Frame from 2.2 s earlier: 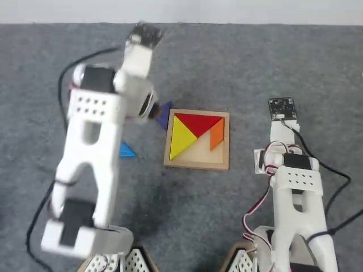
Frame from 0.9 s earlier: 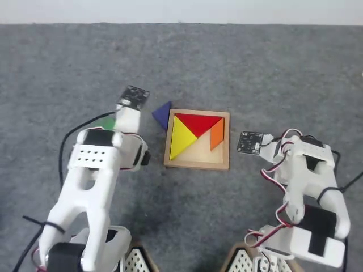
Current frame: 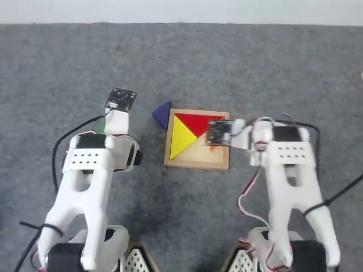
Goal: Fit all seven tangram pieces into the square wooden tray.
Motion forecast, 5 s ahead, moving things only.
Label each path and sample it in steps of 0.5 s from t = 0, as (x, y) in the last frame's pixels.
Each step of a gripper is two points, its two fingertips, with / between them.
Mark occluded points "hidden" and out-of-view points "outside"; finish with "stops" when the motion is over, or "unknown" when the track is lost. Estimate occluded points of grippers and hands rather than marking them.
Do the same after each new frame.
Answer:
left gripper: (124, 161)/(138, 164) (124, 163)/(139, 166) (124, 163)/(138, 167) (124, 163)/(138, 167) (124, 163)/(138, 167) (124, 163)/(138, 167) (124, 164)/(138, 167) (124, 164)/(138, 168) (124, 164)/(138, 168) (124, 164)/(138, 168) (130, 167)/(145, 171)
right gripper: (256, 152)/(258, 141) (236, 143)/(235, 132) (213, 141)/(209, 130) (206, 144)/(200, 134) (205, 146)/(198, 137) (203, 146)/(198, 137) (198, 137)/(202, 129) (195, 135)/(204, 129) (194, 146)/(202, 140) (195, 149)/(202, 143) (198, 147)/(205, 141)

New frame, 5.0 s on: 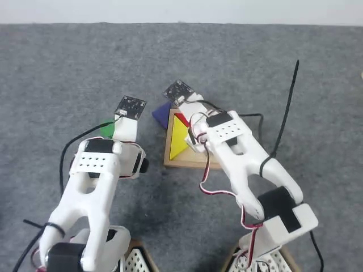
square wooden tray: (197, 139) (197, 139) (199, 139) (199, 139) (199, 139) (205, 137) stops
large yellow triangle: (181, 138) (181, 138) (182, 138) (182, 138) (182, 138) (188, 136) stops
orange parallelogram: hidden hidden (218, 134) hidden hidden (225, 127) stops
small tan triangle: hidden hidden (205, 142) hidden hidden (214, 132) stops
left gripper: (130, 167)/(145, 171) (130, 167)/(145, 171) (130, 167)/(145, 171) (130, 167)/(145, 171) (130, 167)/(145, 171) (130, 167)/(145, 171) (120, 157)/(136, 160) (112, 149)/(131, 150) (104, 141)/(129, 140) (100, 134)/(126, 131) (99, 128)/(123, 124)
right gripper: (198, 147)/(205, 141) (206, 150)/(213, 144) (212, 140)/(218, 135) (207, 146)/(214, 141) (206, 145)/(214, 140) (216, 137)/(224, 132) (245, 159)/(253, 155) (254, 171)/(262, 168) (256, 178)/(264, 176) (258, 182)/(265, 179) (258, 182)/(265, 180)

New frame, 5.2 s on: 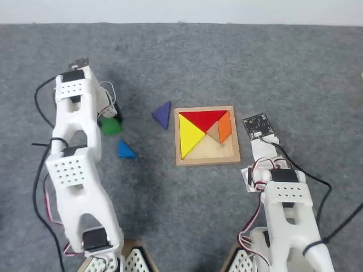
green square: (111, 125) (104, 124) (105, 124) (107, 128) (136, 146) (139, 150) stops
left gripper: (99, 125)/(121, 121) (93, 116)/(112, 114) (94, 121)/(116, 120) (97, 130)/(118, 130) (124, 147)/(138, 154) (128, 145)/(149, 152) (129, 147)/(152, 154) (136, 149)/(159, 159) (135, 146)/(158, 158) (127, 142)/(145, 154) (116, 148)/(131, 161)

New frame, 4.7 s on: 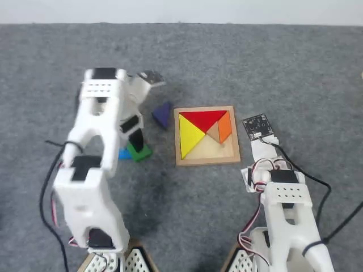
green square: (140, 151) (140, 151) (140, 151) (141, 151) hidden hidden hidden hidden hidden (208, 146) (208, 146)
left gripper: (124, 141)/(139, 152) (112, 154)/(126, 166) (129, 146)/(143, 160) (133, 152)/(145, 168) (150, 142)/(162, 157) (171, 136)/(182, 150) (202, 141)/(213, 154) (187, 125)/(200, 136) (172, 109)/(187, 118) (150, 99)/(167, 107) (107, 119)/(130, 126)

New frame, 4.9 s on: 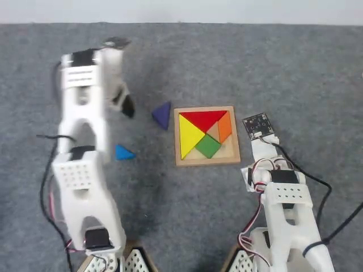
small blue triangle: (124, 154) (124, 154) (124, 154) (124, 154) (125, 151) (121, 154) (119, 157) (119, 159) (120, 164) (130, 155) (143, 141)
left gripper: (108, 110)/(132, 118) (100, 155)/(124, 161) (109, 163)/(136, 158) (112, 164)/(137, 157) (116, 156)/(135, 155) (112, 148)/(132, 151) (109, 144)/(129, 151) (108, 158)/(128, 164) (112, 164)/(129, 168) (123, 154)/(137, 158) (144, 139)/(156, 145)

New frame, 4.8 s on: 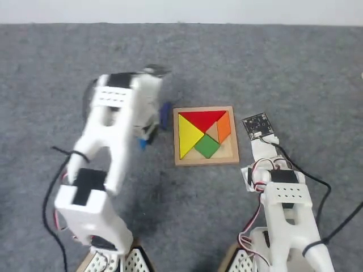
small blue triangle: (143, 141) hidden hidden hidden hidden (194, 155) stops
purple triangle: (163, 114) hidden hidden hidden hidden hidden (162, 115) (159, 116) (157, 113) (169, 118) (196, 135)
left gripper: (136, 139)/(150, 143) (155, 139)/(165, 146) (173, 139)/(181, 149) (192, 139)/(196, 152) (192, 142)/(195, 154) (182, 138)/(189, 149) (151, 114)/(170, 120) (150, 115)/(165, 120) (149, 111)/(165, 116) (162, 115)/(178, 121) (191, 130)/(202, 139)
right gripper: (258, 182)/(265, 180) (265, 181)/(273, 180) (272, 180)/(281, 179) (280, 178)/(288, 178) (283, 178)/(292, 178) (284, 178)/(293, 178) (281, 179)/(290, 179) (278, 180)/(287, 179) (278, 180)/(287, 179) (280, 180)/(289, 180) (284, 181)/(293, 181)

